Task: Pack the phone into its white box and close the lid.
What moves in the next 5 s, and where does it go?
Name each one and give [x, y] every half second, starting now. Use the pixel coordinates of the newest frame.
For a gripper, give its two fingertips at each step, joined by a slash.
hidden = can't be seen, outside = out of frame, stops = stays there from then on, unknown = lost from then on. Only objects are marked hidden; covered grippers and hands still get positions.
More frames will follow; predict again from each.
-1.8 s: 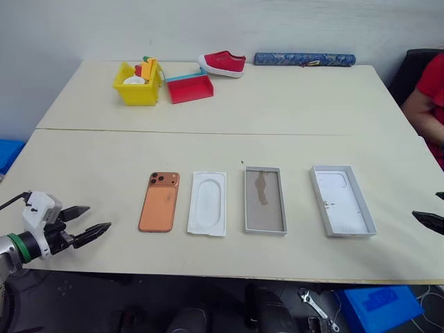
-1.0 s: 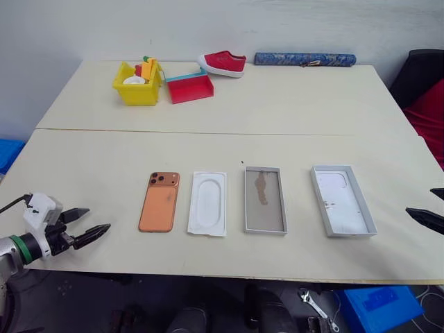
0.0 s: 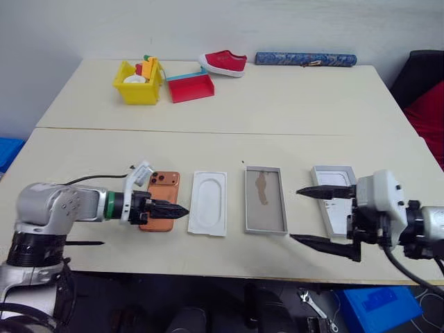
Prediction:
orange phone: [160, 201] [161, 201] [163, 200] [156, 201] [159, 200] [161, 200] [163, 199] stops
white insert tray: [207, 203] [209, 203] [216, 199] [195, 191] [203, 189] [229, 198] [254, 207] [275, 213] [279, 215] stops
box base with gray interior: [265, 200] [266, 200] [267, 200] [261, 199] [264, 200] [268, 206] [273, 212] [277, 216] stops
left gripper: [189, 212]/[186, 213] [195, 214]/[191, 215] [201, 210]/[198, 211] [179, 204]/[177, 206] [187, 203]/[185, 206] [213, 211]/[210, 213] [239, 218]/[236, 219] [262, 223]/[258, 225] [265, 223]/[261, 224] [267, 219]/[262, 222] [242, 200]/[242, 215]
right gripper: [296, 192]/[289, 235] [292, 197]/[285, 240] [291, 200]/[284, 243] [277, 207]/[274, 248] [263, 227]/[263, 232] [294, 222]/[288, 239] [324, 216]/[313, 246] [350, 214]/[334, 253] [344, 213]/[327, 251] [336, 212]/[319, 250] [297, 213]/[292, 226]

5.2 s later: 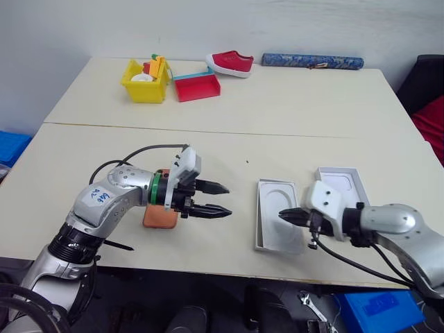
orange phone: [164, 198] [161, 199] [159, 200] [158, 200] [158, 200] [159, 200] [163, 200] [170, 198] [176, 197] [177, 196] [218, 196]
white insert tray: [280, 216] [276, 216] [274, 215] [273, 214] [273, 214] [274, 215] [275, 215] [275, 215] [275, 216] [271, 215] [278, 215]
left gripper: [230, 191]/[232, 212] [231, 188]/[234, 210] [231, 188]/[233, 210] [226, 187]/[229, 208] [195, 188]/[200, 204] [137, 197]/[141, 205] [157, 206]/[152, 209] [173, 206]/[166, 209] [188, 206]/[181, 209] [185, 212]/[181, 213] [223, 217]/[219, 218]
right gripper: [279, 213]/[279, 215] [272, 207]/[272, 210] [277, 207]/[277, 210] [274, 204]/[274, 206] [261, 199]/[261, 201] [224, 204]/[224, 207] [195, 206]/[195, 208] [194, 207]/[194, 209] [193, 208]/[193, 210] [191, 209]/[191, 211] [269, 198]/[264, 218]

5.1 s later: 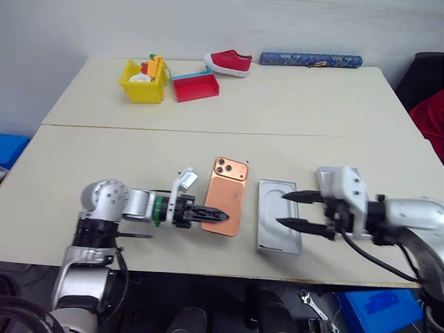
orange phone: [225, 196] [272, 210] [285, 210] [286, 213] [287, 213] [287, 214] [288, 215] [284, 216] [284, 216] [279, 215] [279, 215]
white box lid with phone picture: [348, 203] [353, 205] [358, 208] [357, 207] [357, 207] [356, 207] [356, 207] [354, 206] [352, 205] [345, 201] [282, 179]
left gripper: [229, 217]/[225, 219] [278, 229]/[275, 229] [294, 227]/[289, 229] [307, 225]/[297, 228] [310, 227]/[301, 230] [310, 231]/[302, 233] [294, 232]/[290, 233] [263, 203]/[258, 205] [227, 185]/[225, 217] [225, 175]/[224, 208] [222, 178]/[221, 212]
right gripper: [282, 196]/[275, 219] [335, 201]/[316, 234] [336, 199]/[315, 231] [335, 199]/[313, 231] [333, 198]/[311, 230] [331, 198]/[310, 229] [330, 199]/[308, 228] [336, 199]/[312, 226] [338, 195]/[310, 203] [326, 196]/[322, 202] [275, 176]/[277, 180]

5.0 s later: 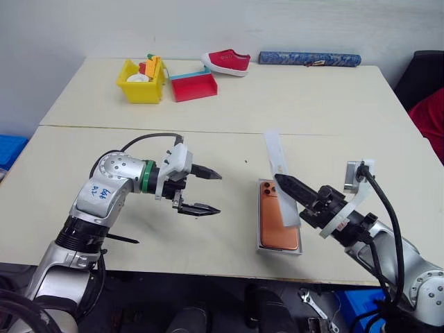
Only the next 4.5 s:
orange phone: [279, 215] [279, 215] [279, 215] [280, 215] [285, 217] [287, 218] [289, 219] hidden hidden hidden
box base with gray interior: [279, 217] [279, 217] [279, 217] [280, 218] [285, 219] [287, 220] [288, 220] [287, 220] [285, 220] [283, 219]
white box lid with phone picture: [282, 179] [258, 194] [246, 205] [257, 208] [277, 212] [280, 216] [283, 218] [288, 215] [285, 216] [283, 216]
left gripper: [222, 178]/[221, 212] [222, 187]/[222, 211] [226, 198]/[227, 209] [248, 205]/[249, 207] [265, 205]/[265, 207] [259, 205]/[259, 207] [255, 203]/[256, 205] [262, 197]/[262, 199] [267, 193]/[267, 196] [273, 189]/[273, 192]
right gripper: [275, 176]/[277, 180] [253, 186]/[255, 189] [243, 193]/[246, 197] [264, 205]/[264, 209] [314, 235]/[303, 243] [297, 251]/[292, 257] [283, 262]/[282, 265] [281, 254]/[280, 257] [286, 241]/[285, 244] [291, 229]/[290, 232]

